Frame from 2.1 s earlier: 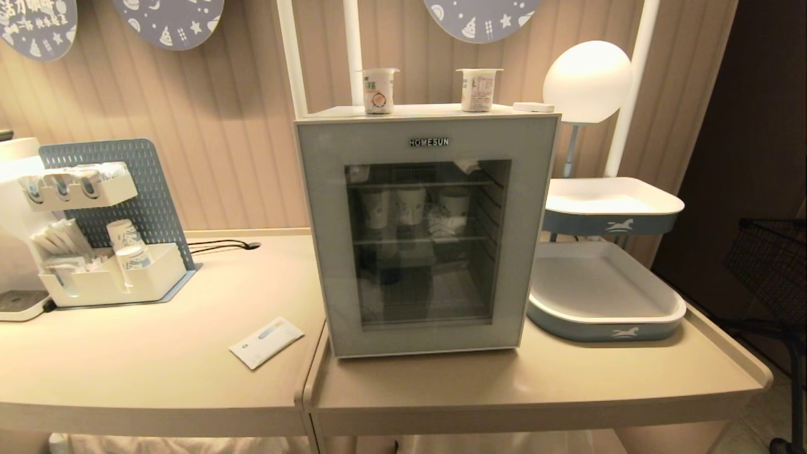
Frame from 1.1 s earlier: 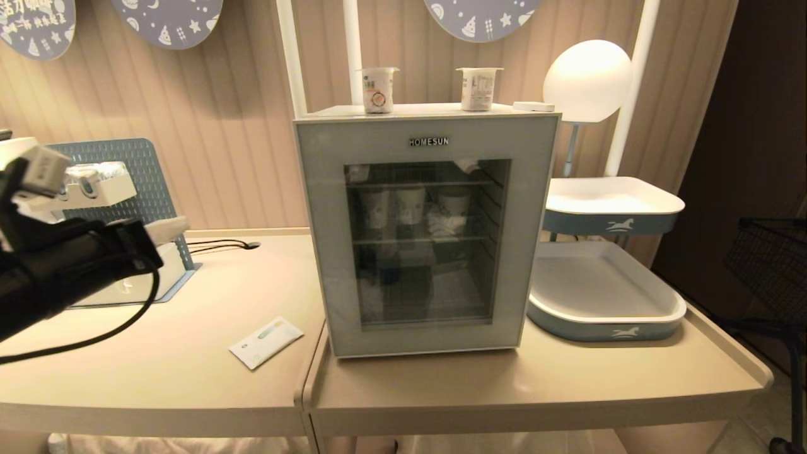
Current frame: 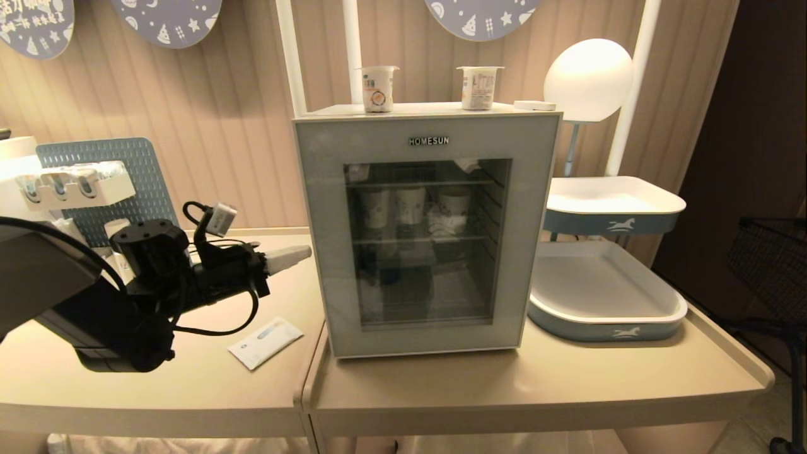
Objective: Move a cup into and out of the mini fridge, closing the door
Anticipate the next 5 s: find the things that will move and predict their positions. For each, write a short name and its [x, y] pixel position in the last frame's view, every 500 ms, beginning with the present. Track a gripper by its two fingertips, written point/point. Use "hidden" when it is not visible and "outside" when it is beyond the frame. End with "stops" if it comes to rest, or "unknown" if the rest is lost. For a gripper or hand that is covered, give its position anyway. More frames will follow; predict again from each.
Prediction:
mini fridge glass door: [427, 236] [427, 236] [435, 236] [437, 236] [438, 236] [438, 236] [438, 243] [438, 250] [438, 253] [438, 253] [450, 265]
robot's left gripper: [307, 247]/[307, 248] [313, 259]/[313, 259] [303, 255]/[314, 260] [307, 250]/[323, 256] [321, 255]/[338, 264] [331, 259]/[349, 270] [324, 268]/[341, 282] [303, 293]/[314, 320] [285, 287]/[297, 293] [312, 287]/[313, 287] [347, 317]/[348, 317]

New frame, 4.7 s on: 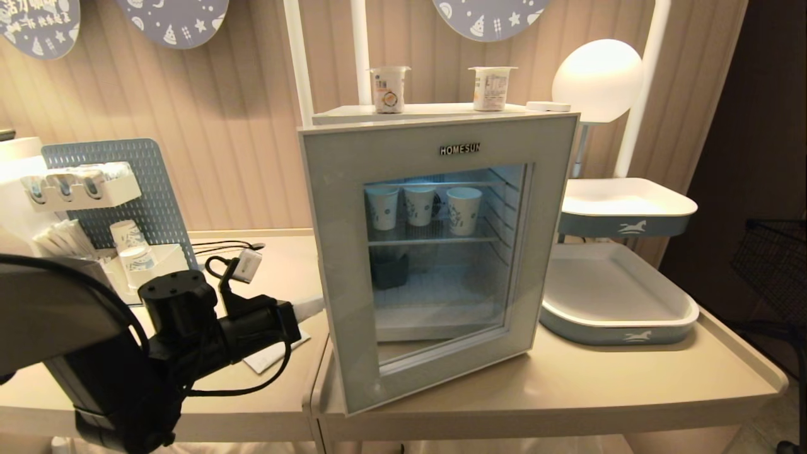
mini fridge glass door: [439, 253] [468, 281] [567, 309] [677, 316] [689, 308] [692, 306] [692, 306] [692, 305] [686, 300] [649, 269] [649, 255]
robot's left gripper: [334, 297]/[335, 298] [361, 340]/[362, 340] [454, 439]/[454, 442] [370, 345]/[370, 346] outside outside outside outside outside stops

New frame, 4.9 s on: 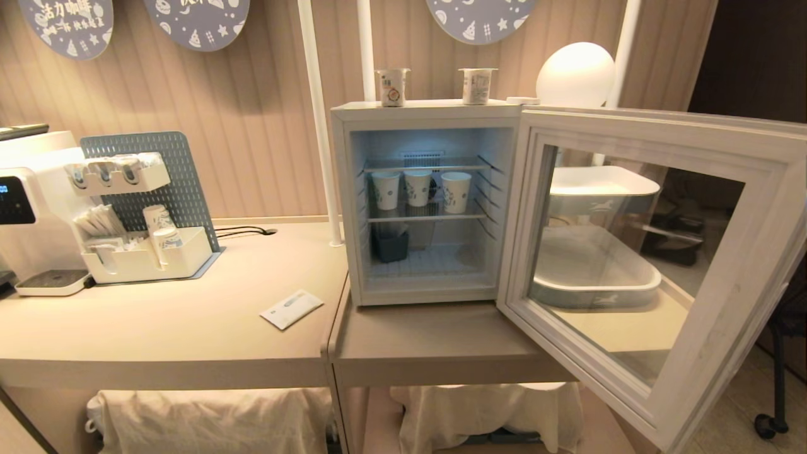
mini fridge glass door: [639, 255] [675, 255] [709, 253] [721, 253] [724, 255] [745, 268] [764, 282] [779, 296] [795, 311] stops
white yogurt cup with orange print: [477, 86] [523, 86] [562, 84] [575, 84] [577, 84] [591, 84] [607, 84] [625, 84] [643, 83] stops

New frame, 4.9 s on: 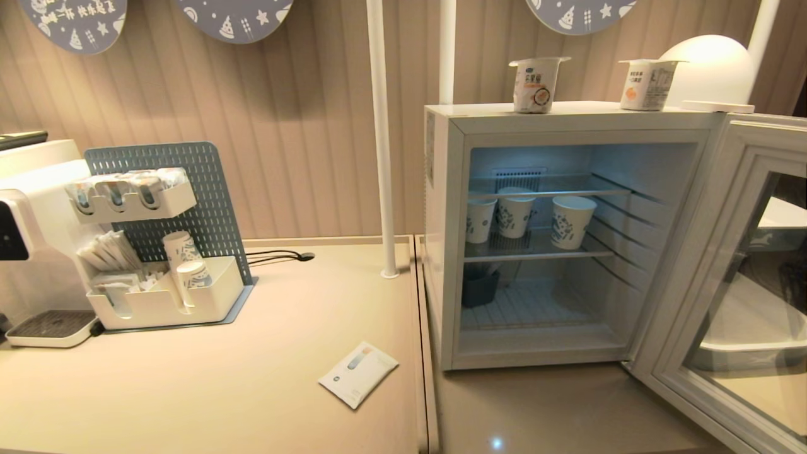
white yogurt cup with orange print: [648, 83] [648, 83] [648, 83] [648, 83] [648, 83] [648, 83] [648, 83] [648, 82] [647, 78] [663, 62] hidden
robot's right gripper: outside outside [777, 35]/[799, 41] [673, 59]/[722, 69] [637, 65]/[694, 76] [616, 81]/[674, 91] [604, 88]/[661, 97] [612, 91]/[646, 97] [617, 93]/[636, 96] [648, 63]/[669, 67] [740, 92]/[762, 98]

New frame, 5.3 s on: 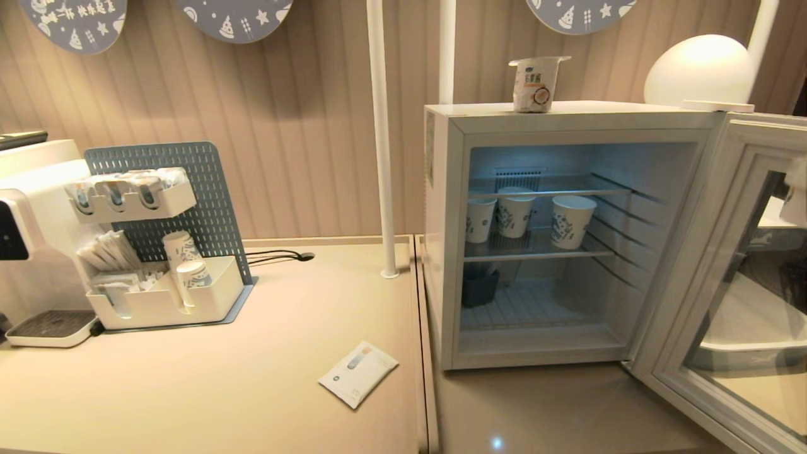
white yogurt cup with orange print: hidden [734, 300] [644, 310] [596, 313] [583, 311] [574, 311] [567, 307] stops
robot's right gripper: [764, 190]/[784, 193] [684, 298]/[703, 297] [604, 313]/[623, 314] [579, 310]/[596, 311] [571, 310]/[588, 310] [559, 316]/[575, 316] [552, 307]/[567, 308] [548, 307]/[576, 307] [550, 311]/[591, 312] [554, 313]/[602, 314] [563, 317]/[615, 317]

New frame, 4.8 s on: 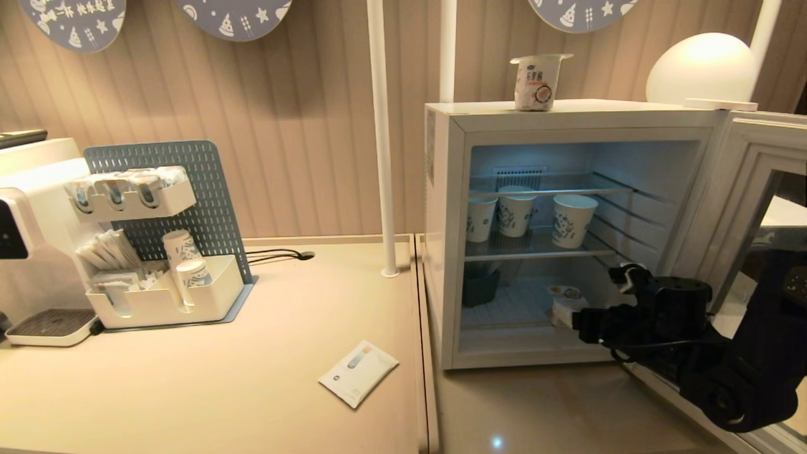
robot's right gripper: [560, 315]/[610, 316] [568, 318]/[622, 318] [590, 319]/[650, 315] [685, 274]/[753, 266] [802, 176]/outside [659, 113]/[727, 123] [554, 97]/[621, 105] [516, 113]/[578, 118] [502, 110]/[562, 115] [501, 113]/[560, 117] [507, 113]/[568, 116]

